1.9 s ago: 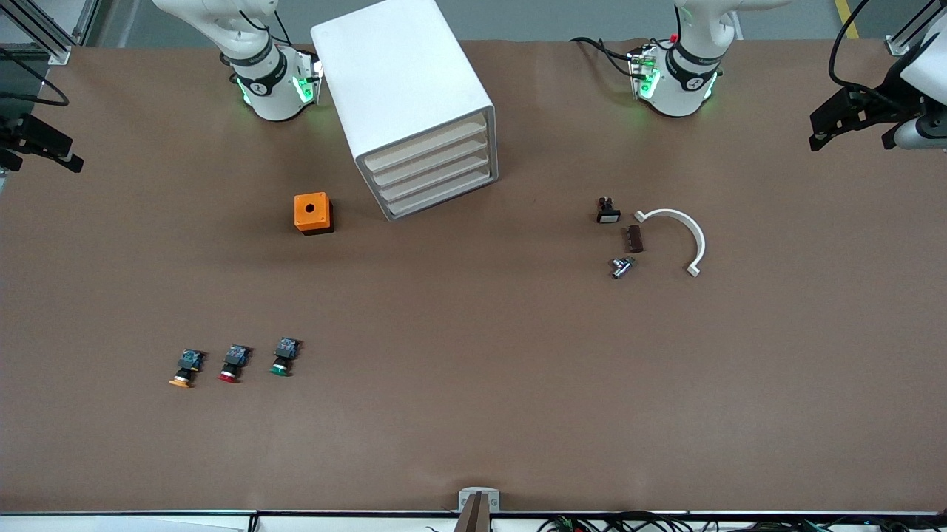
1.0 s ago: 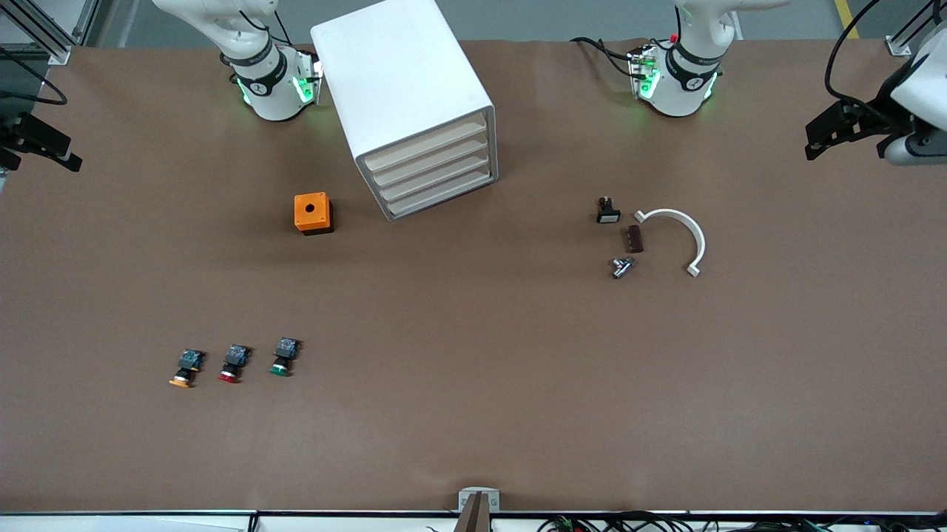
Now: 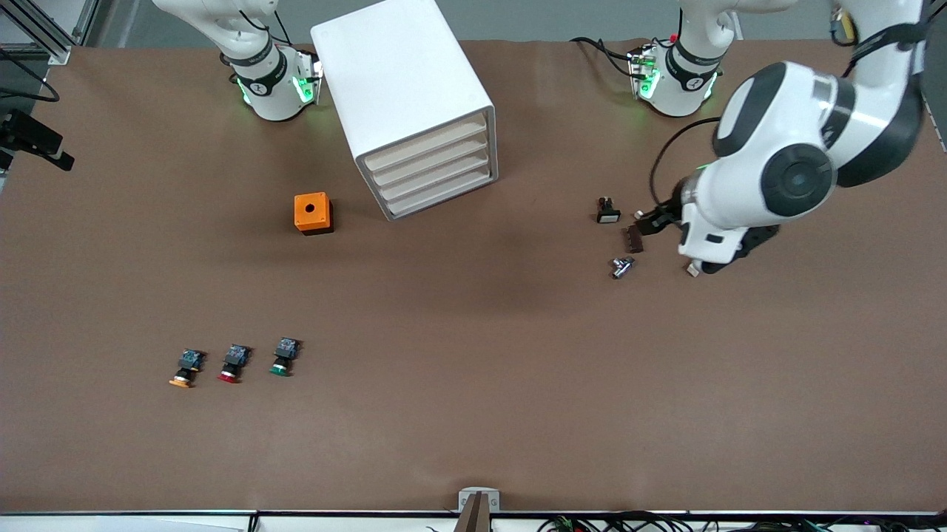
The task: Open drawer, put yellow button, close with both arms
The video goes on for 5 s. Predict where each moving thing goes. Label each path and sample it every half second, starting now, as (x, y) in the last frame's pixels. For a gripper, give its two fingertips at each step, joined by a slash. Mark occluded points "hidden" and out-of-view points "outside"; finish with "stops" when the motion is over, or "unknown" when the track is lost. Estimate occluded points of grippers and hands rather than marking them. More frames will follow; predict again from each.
white drawer: (410, 100) (410, 100) (410, 100) (410, 100) (410, 100) (412, 106) (415, 115) (419, 124) (434, 156) (440, 169) (441, 170)
robot's left gripper: (648, 220)/(691, 193) (592, 236)/(614, 194) (551, 242)/(557, 200) (507, 221)/(506, 185) (463, 188)/(456, 159) (435, 160)/(429, 139) (430, 150)/(426, 137) (434, 163)/(433, 158) (457, 199)/(455, 194) (466, 216)/(463, 208) (482, 245)/(471, 212)
robot's right gripper: (12, 164)/(70, 166) (1, 163)/(61, 165) (26, 192)/(81, 195) (47, 264)/(97, 270) (89, 314)/(132, 321) (141, 336)/(179, 345) (168, 345)/(203, 355) (175, 355)/(210, 365) (175, 362)/(207, 370) (181, 366)/(197, 369) (182, 360)/(197, 364)

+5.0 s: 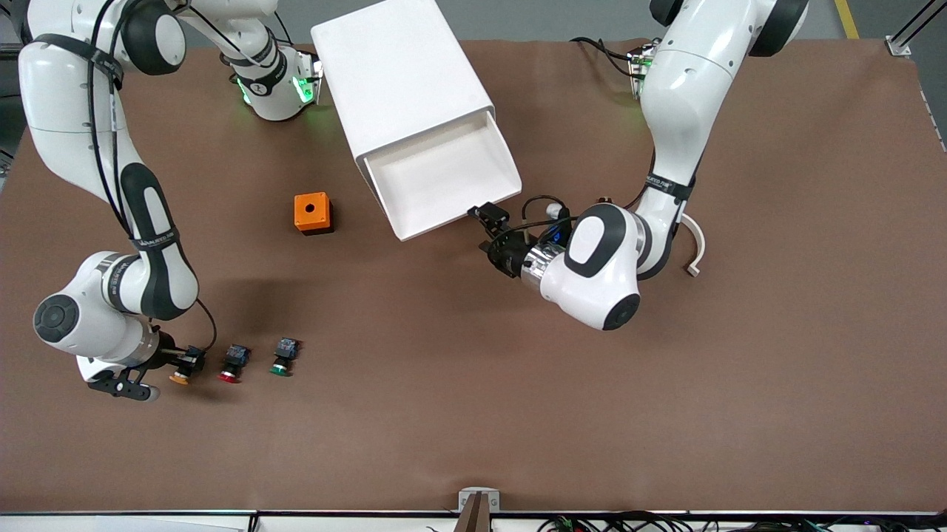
yellow push button: (186, 365) (218, 324) (260, 281) (346, 240) (401, 204) (435, 177) (445, 171) (447, 175) (446, 180) stops
robot's left gripper: (481, 243)/(471, 212) (499, 260)/(490, 222) (535, 272)/(529, 225) (568, 286)/(566, 239) (566, 282)/(572, 232) (562, 294)/(585, 250) (593, 304)/(628, 273) (591, 296)/(634, 278) (601, 293)/(647, 281) (612, 292)/(660, 284) (607, 288)/(655, 282)
robot's right gripper: (181, 361)/(197, 365) (178, 336)/(194, 343) (263, 271)/(278, 283) (349, 232)/(362, 246) (410, 193)/(422, 208) (438, 167)/(450, 181) (446, 162)/(456, 177) (444, 168)/(454, 183) (444, 177)/(454, 192) (440, 169)/(459, 200) (409, 181)/(437, 215)

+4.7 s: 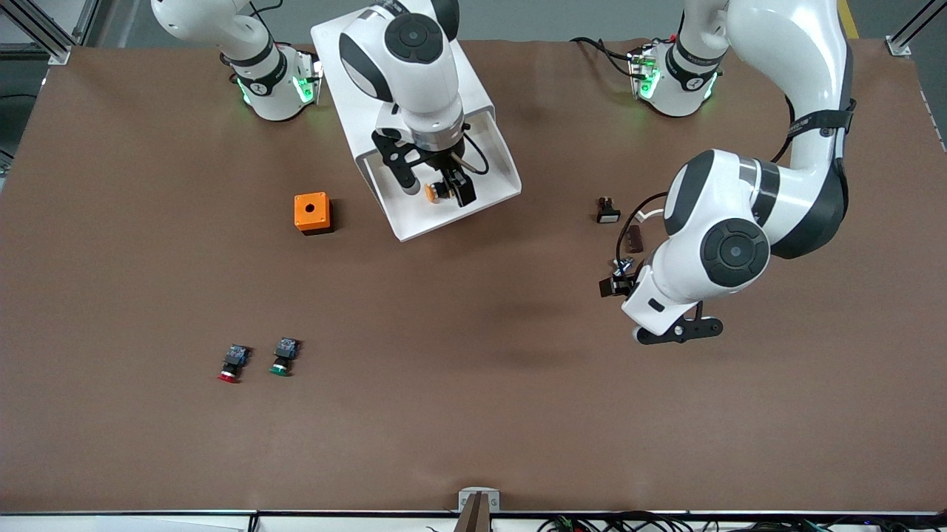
yellow push button: (445, 188) (445, 188) (445, 188) (445, 187) (445, 186) (431, 167) (420, 139) hidden hidden hidden hidden
white drawer: (441, 170) (441, 170) (441, 170) (441, 170) (440, 169) (428, 147) (414, 110) (411, 103) stops
robot's left gripper: (612, 291)/(660, 284) (595, 281)/(642, 278) (557, 259)/(604, 260) (496, 243)/(540, 240) (464, 231)/(507, 221) (439, 207)/(479, 192) (415, 176)/(453, 160) (412, 175)/(449, 156) (469, 233)/(505, 209) (540, 246)/(581, 219) (659, 246)/(707, 224)
robot's right gripper: (439, 169)/(462, 203) (375, 190)/(407, 224) (268, 222)/(311, 248) (117, 235)/(169, 247) (34, 234)/(92, 240) (30, 235)/(88, 239) (22, 236)/(81, 240) (0, 218)/(62, 223) outside/(56, 194) (3, 185)/(66, 178) (13, 175)/(76, 170)

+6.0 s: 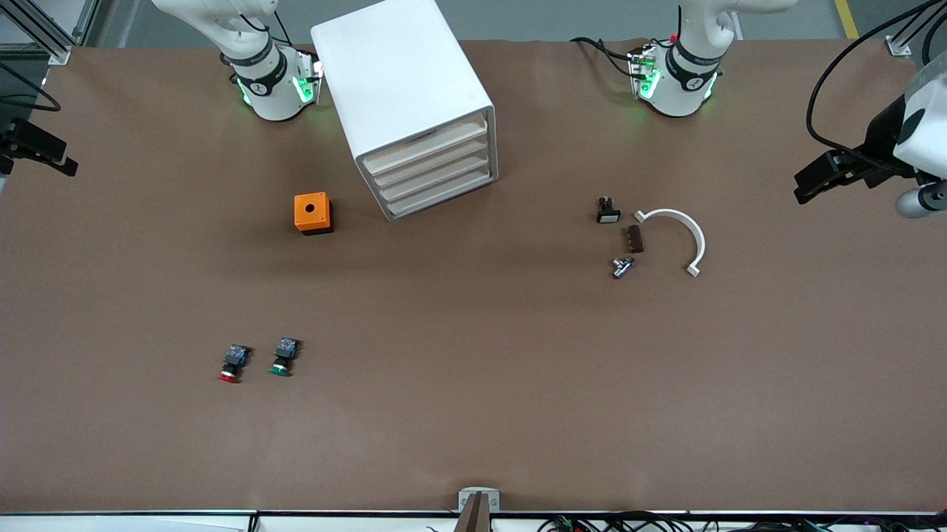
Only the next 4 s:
robot's left gripper: (800, 198)/(863, 183) (836, 175)/(902, 163) (846, 155)/(913, 145) (844, 157)/(911, 148) (844, 157)/(911, 151) stops

